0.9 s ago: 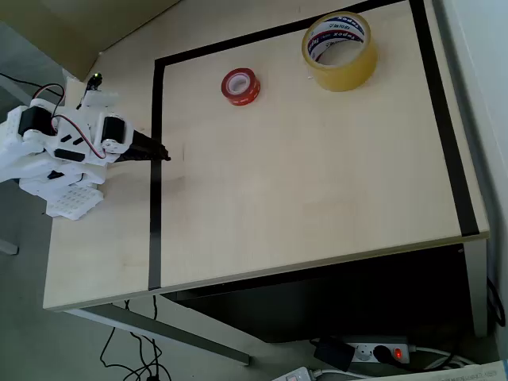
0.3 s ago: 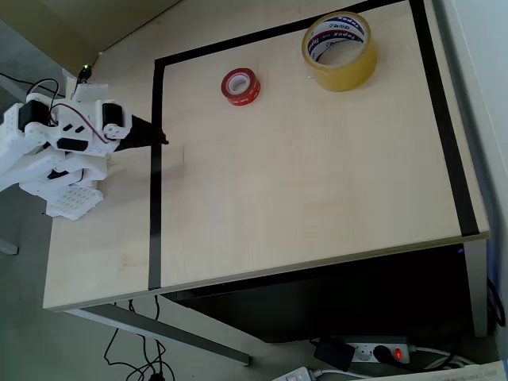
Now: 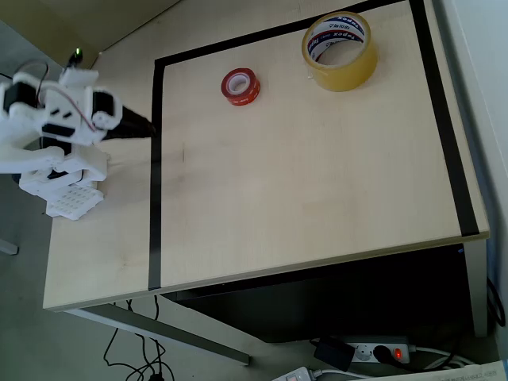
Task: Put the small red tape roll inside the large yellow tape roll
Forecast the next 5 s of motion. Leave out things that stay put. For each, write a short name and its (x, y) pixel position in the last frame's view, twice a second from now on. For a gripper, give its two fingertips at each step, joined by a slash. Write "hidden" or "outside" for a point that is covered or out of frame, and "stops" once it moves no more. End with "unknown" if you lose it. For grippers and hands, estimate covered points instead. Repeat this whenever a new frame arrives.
small red tape roll: (240, 87) (240, 87) (240, 87) (240, 87) (243, 90) (267, 74) (294, 42) (305, 25) (317, 37) (329, 48) (337, 56)
gripper: (155, 132)/(155, 132) (181, 116)/(185, 111) (198, 116)/(216, 95) (217, 111)/(238, 87) (234, 109)/(238, 104) (263, 83)/(267, 78) (294, 47)/(297, 40) (313, 58)/(315, 51) (316, 61)/(323, 42) (278, 84)/(278, 84) (203, 63)/(203, 63)

